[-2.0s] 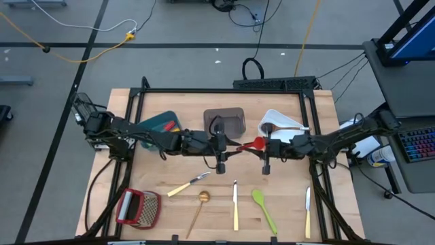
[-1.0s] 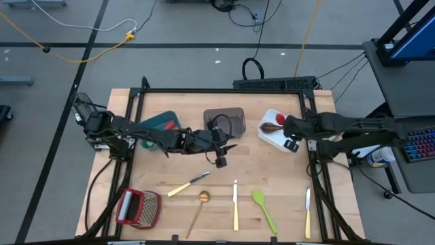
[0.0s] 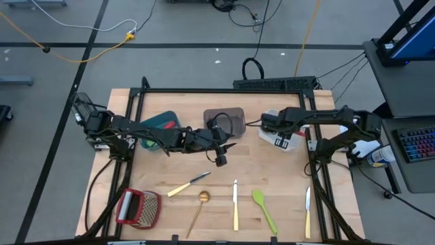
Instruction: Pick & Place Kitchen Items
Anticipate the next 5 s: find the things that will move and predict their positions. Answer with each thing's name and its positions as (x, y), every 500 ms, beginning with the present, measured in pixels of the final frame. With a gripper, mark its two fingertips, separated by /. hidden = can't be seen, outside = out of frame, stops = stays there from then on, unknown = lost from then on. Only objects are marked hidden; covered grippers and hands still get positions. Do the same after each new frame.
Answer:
copper spoon: (198, 212) (198, 212) (198, 212) (198, 212) (198, 212) (200, 209) (208, 192) (217, 175) (227, 159) (241, 147) (251, 140)
robot's left gripper: (234, 136)/(236, 143) (230, 139)/(232, 146) (212, 159)/(215, 165) (204, 184)/(208, 190) (201, 198)/(204, 203) (198, 202)/(201, 208) (195, 196)/(196, 197) (208, 178)/(208, 178) (233, 151)/(233, 151) (247, 137)/(247, 137) (250, 136)/(250, 136)
robot's right gripper: (288, 130)/(289, 126) (285, 131)/(288, 125) (264, 142)/(267, 135) (252, 144)/(253, 136) (252, 143)/(253, 136) (250, 143)/(252, 136) (249, 143)/(251, 135) (245, 145)/(246, 137) (243, 151)/(243, 143) (246, 143)/(247, 136) (236, 140)/(237, 133)

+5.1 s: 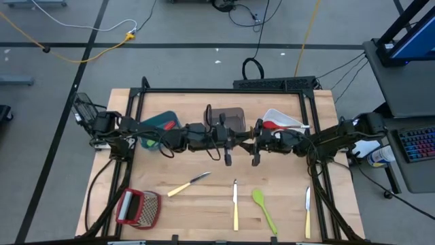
copper spoon: (251, 140) (249, 139) (251, 137) (264, 127) (281, 129) (281, 131) (281, 135) stops
robot's left gripper: (249, 137)/(249, 137) (247, 133)/(247, 133) (244, 133)/(245, 134) (242, 136)/(242, 137) stops
robot's right gripper: (235, 140)/(236, 133) (240, 142)/(241, 141) (249, 141)/(249, 140) (267, 132)/(267, 131) (289, 138)/(290, 138) (290, 137)/(290, 137) (288, 138)/(289, 137) (283, 137)/(285, 134) (281, 138)/(285, 132) (279, 134)/(283, 130) (268, 134)/(270, 129)

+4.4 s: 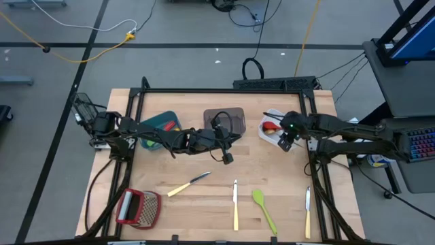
robot's right gripper: (280, 136)/(284, 131) (270, 133)/(272, 128) (258, 145)/(259, 139) (251, 167)/(252, 160) (248, 180)/(249, 174) (260, 189)/(261, 183) (270, 196)/(273, 192) (279, 201)/(283, 197) (264, 199)/(266, 194) (260, 204)/(261, 197) (263, 211)/(266, 205)

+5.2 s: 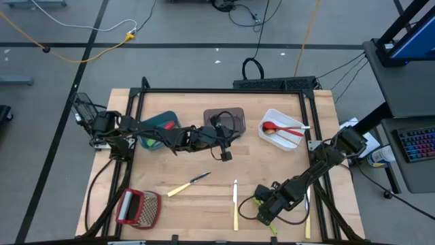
green plastic spoon: (264, 210) (265, 207) (274, 197) (290, 177) (299, 163) (299, 154) (297, 146) (289, 139) (283, 133) stops
robot's left gripper: (238, 131)/(239, 135) (238, 131)/(240, 136) (238, 131)/(240, 136) (237, 132)/(238, 137) (237, 132)/(238, 137) (237, 132)/(238, 137) (237, 132)/(238, 137) (236, 132)/(238, 138) (236, 132)/(238, 138) (235, 133)/(237, 139) (226, 155)/(226, 160)
robot's right gripper: (262, 211)/(265, 205) (263, 203)/(264, 200) (270, 194)/(270, 193) (287, 174)/(288, 173) (298, 156)/(299, 155) (297, 148)/(298, 147) (298, 144)/(299, 143) (288, 136)/(289, 134) (286, 131)/(286, 129) (282, 128)/(284, 122) (278, 134)/(281, 128)

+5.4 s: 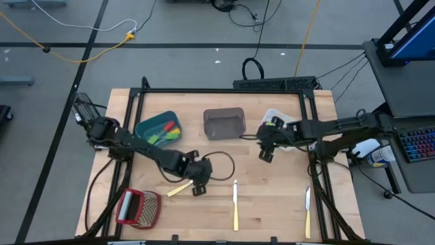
yellow-handled knife: (189, 184) (189, 184) (189, 184) (189, 183) (190, 182) (200, 174) (213, 163) (223, 144) (222, 125) (221, 121) (219, 120)
robot's left gripper: (206, 172)/(207, 177) (190, 179)/(191, 185) (182, 183)/(183, 188) (183, 182)/(185, 187) (185, 183)/(185, 184) (196, 176)/(196, 178) (208, 165)/(209, 167) (219, 143)/(219, 145) (218, 123)/(218, 124) (210, 118)/(210, 120) (211, 120)/(211, 122)
robot's right gripper: (259, 141)/(262, 135) (245, 150)/(246, 143) (244, 153)/(246, 145) (244, 153)/(245, 146) (244, 153)/(245, 146) (250, 159)/(251, 153) (256, 167)/(257, 161) (253, 169)/(254, 163) (250, 170)/(250, 163) stops

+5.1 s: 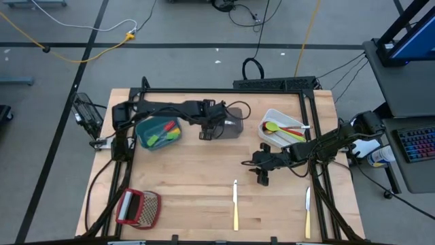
robot's left gripper: (211, 120)/(211, 122) (213, 117)/(212, 121) (215, 116)/(215, 123) (219, 124)/(220, 131) (220, 144)/(221, 151) (219, 156)/(221, 164) (218, 164)/(221, 172) (217, 169)/(219, 176) (218, 163)/(220, 170) (220, 148)/(223, 155) (221, 139)/(223, 146)
robot's right gripper: (249, 170)/(249, 163) (249, 170)/(250, 163) (249, 170)/(249, 163) (248, 169)/(249, 163) (248, 169)/(249, 162) (247, 165)/(248, 158) (247, 165)/(248, 158) (248, 173)/(248, 163) (271, 198)/(274, 192) (297, 212)/(306, 208) (307, 219)/(317, 217)

